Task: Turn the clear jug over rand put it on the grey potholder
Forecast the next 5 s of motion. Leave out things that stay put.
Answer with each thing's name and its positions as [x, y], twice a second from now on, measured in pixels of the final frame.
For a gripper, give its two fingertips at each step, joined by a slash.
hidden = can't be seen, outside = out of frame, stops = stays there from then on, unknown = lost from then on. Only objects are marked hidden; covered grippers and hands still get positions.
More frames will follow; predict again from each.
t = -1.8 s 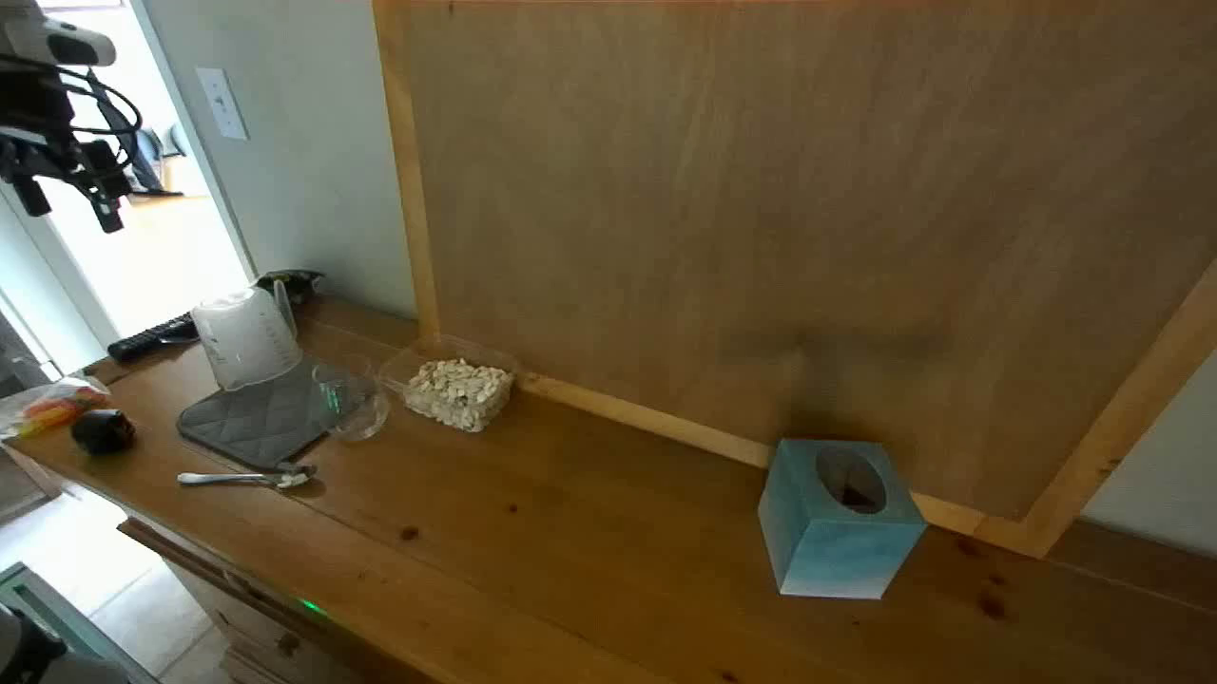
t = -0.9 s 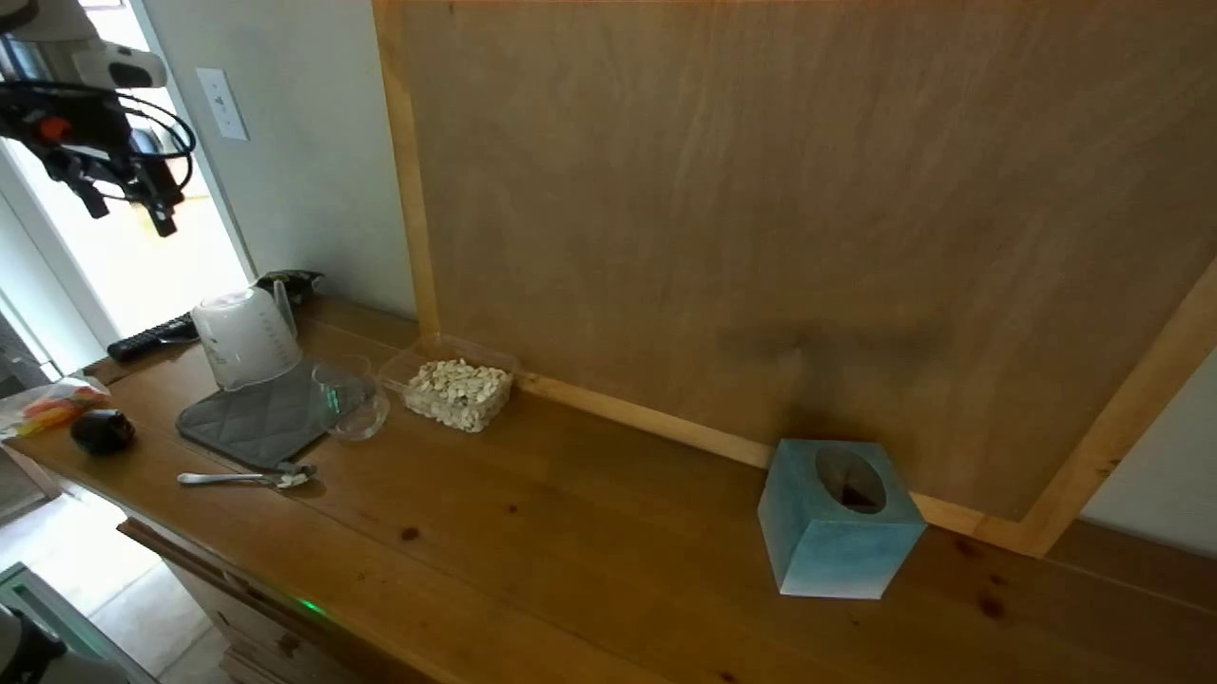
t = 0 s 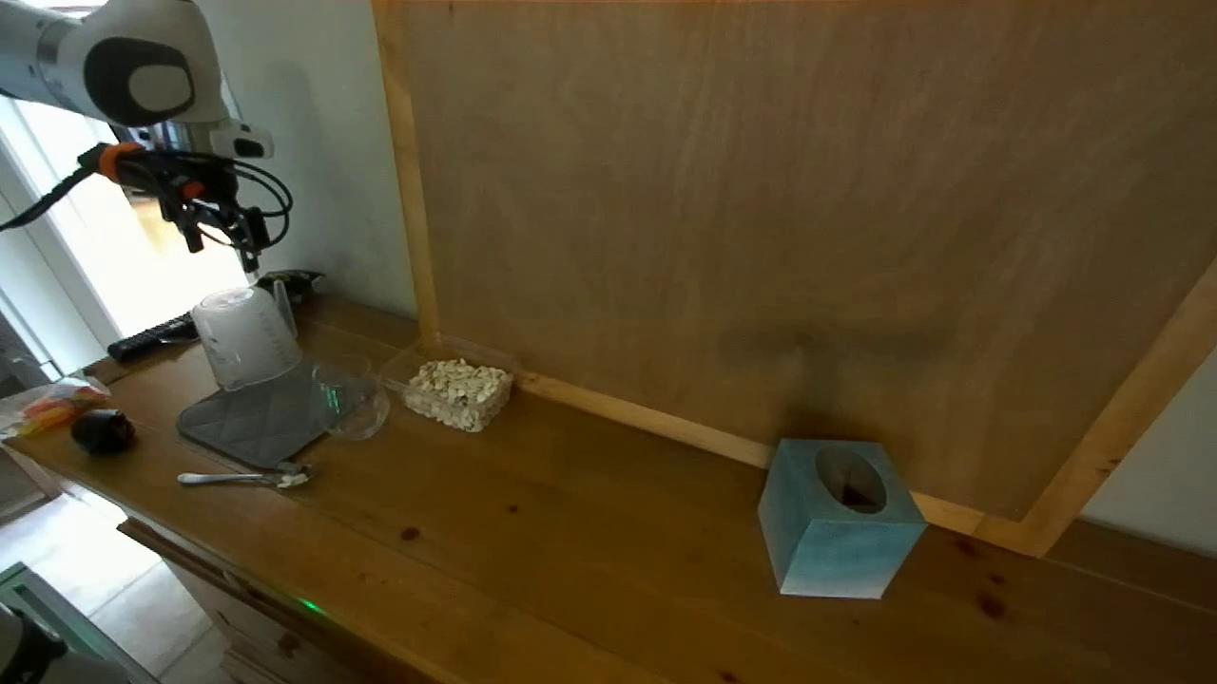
clear plastic measuring jug: [247, 338] [247, 338] [247, 338] [247, 338] [247, 338] [247, 338] [248, 332] [242, 319] [221, 312] [208, 332] [201, 347]
gripper: [250, 269]/[200, 252] [273, 277]/[226, 260] [290, 287]/[245, 271] [291, 289]/[266, 281] [295, 288]/[264, 277] [287, 295]/[270, 290] [283, 292]/[274, 289] [275, 273]/[265, 268] [264, 263]/[255, 256] [256, 279]/[247, 271] [254, 297]/[245, 288]

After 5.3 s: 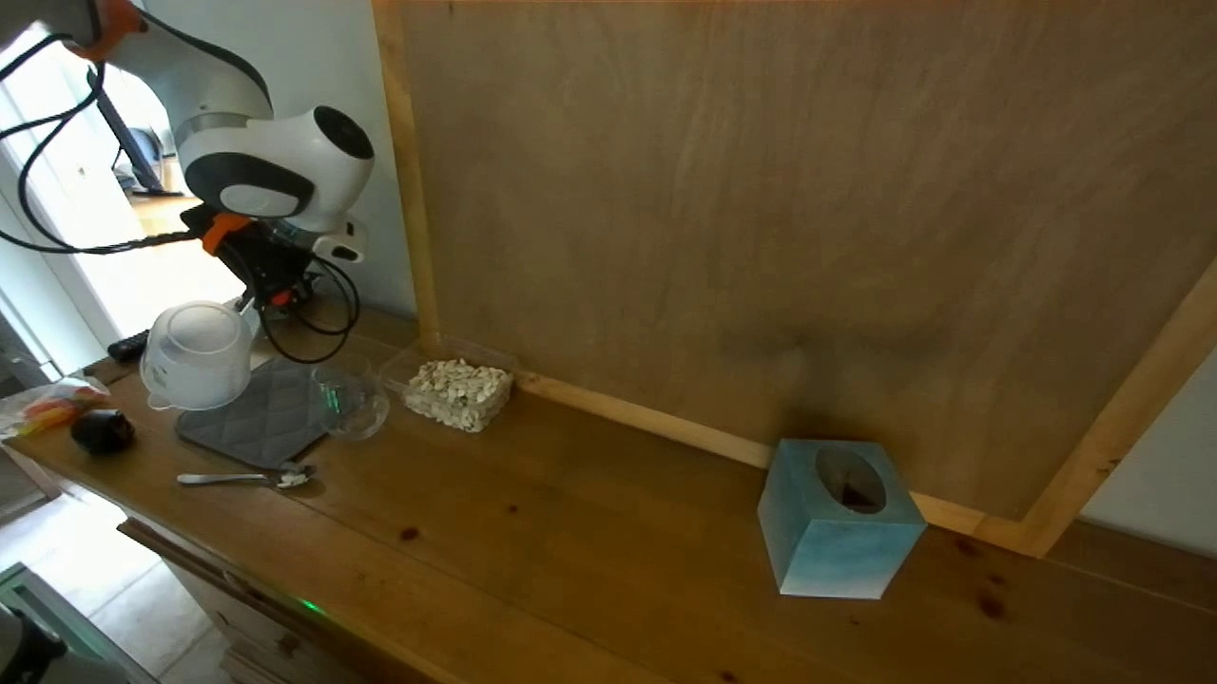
gripper: [258, 305]/[250, 296] [258, 294]/[249, 286] [259, 293]/[249, 284] [271, 303]/[244, 278] [278, 310]/[234, 266] [245, 316]/[207, 279] [246, 305]/[209, 280] [252, 299]/[217, 278] [248, 300]/[225, 287] [247, 298]/[237, 292] [246, 294]/[241, 290]

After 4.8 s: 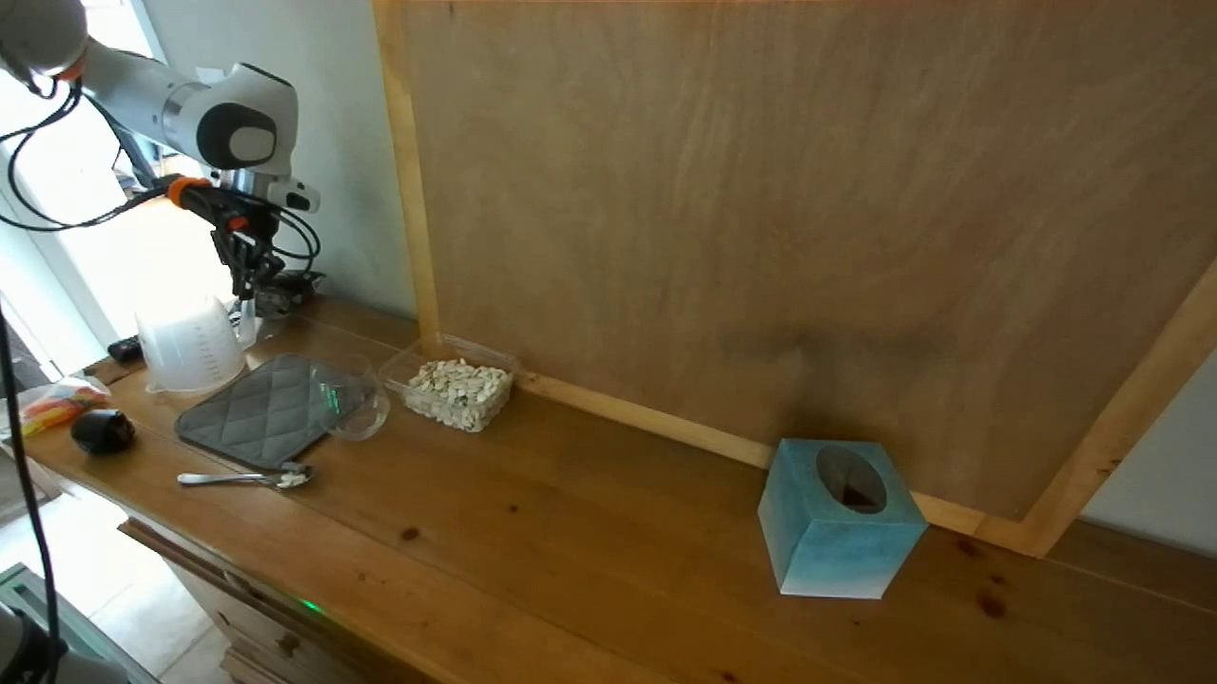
clear plastic measuring jug: [192, 342] [208, 335] [213, 334] [218, 333] [222, 332] [230, 325] [238, 317] [249, 317] [261, 317] stops
gripper: [245, 298]/[239, 295] [249, 279]/[242, 275] [254, 272]/[247, 267] [272, 289]/[265, 283] [279, 292]/[272, 286] [279, 272]/[271, 267] [277, 272]/[271, 267] [285, 276]/[268, 263] [304, 283]/[268, 256] [308, 282]/[256, 250] [275, 296]/[223, 277]

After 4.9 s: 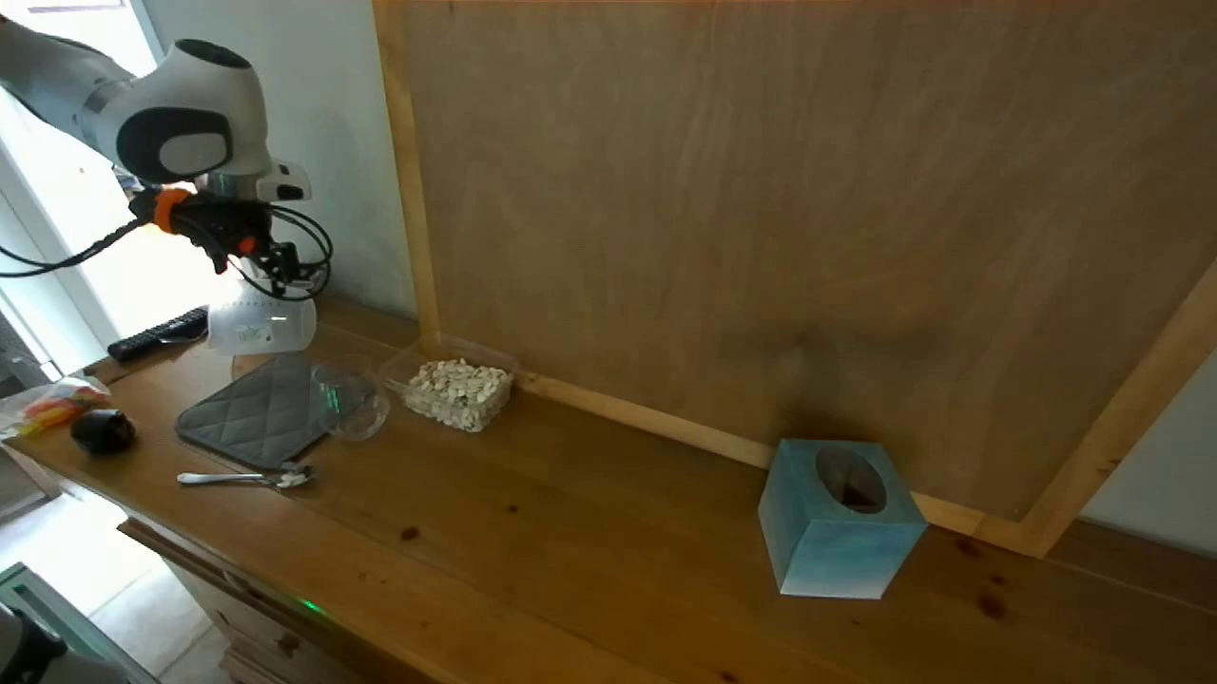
clear plastic measuring jug: [261, 317] [261, 317] [261, 317] [261, 317] [264, 317] [270, 313] [272, 297] [265, 284] [256, 280] [239, 290] [231, 316]
gripper: [277, 294]/[225, 273] [266, 293]/[216, 290] [247, 286]/[196, 287] [238, 293]/[187, 294] [251, 290]/[206, 293] [252, 289]/[233, 291] [258, 270]/[257, 270] [270, 258]/[269, 258] [253, 261]/[252, 261] [231, 276]/[231, 275] [226, 315]/[226, 314]

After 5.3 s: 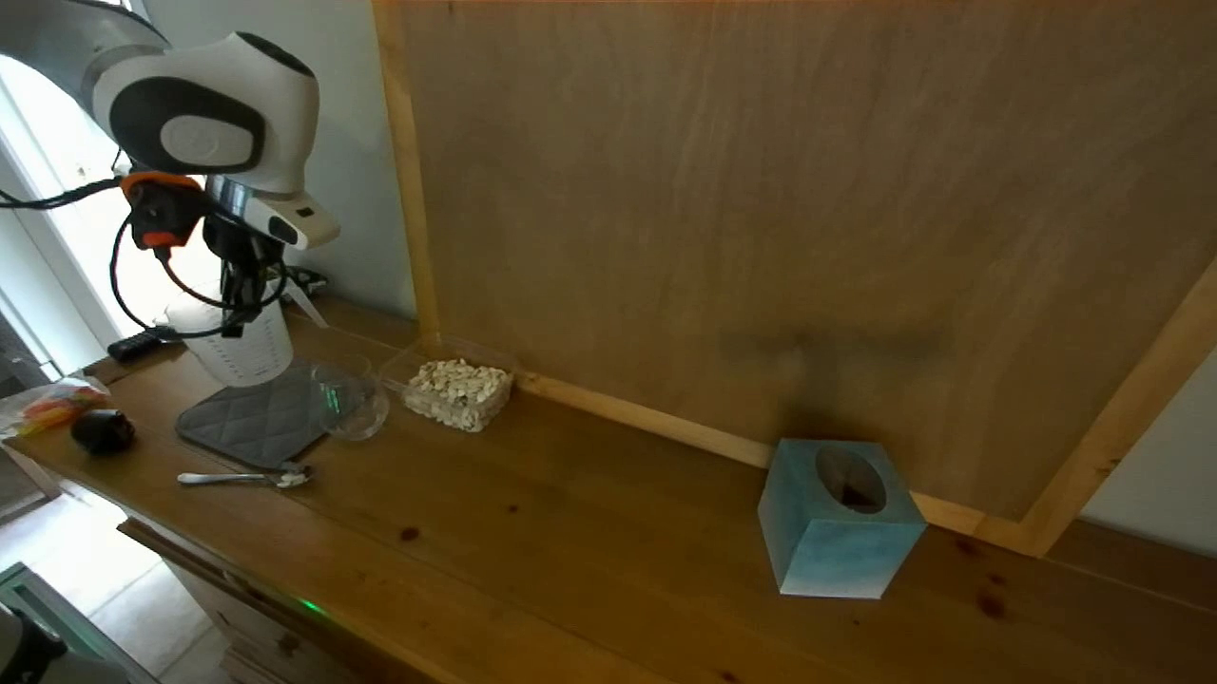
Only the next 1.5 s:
clear plastic measuring jug: [236, 336] [239, 348] [242, 359] [243, 367]
gripper: [231, 334]/[231, 333] [233, 347]/[233, 346] [234, 357]/[232, 334] [215, 329]/[210, 294]

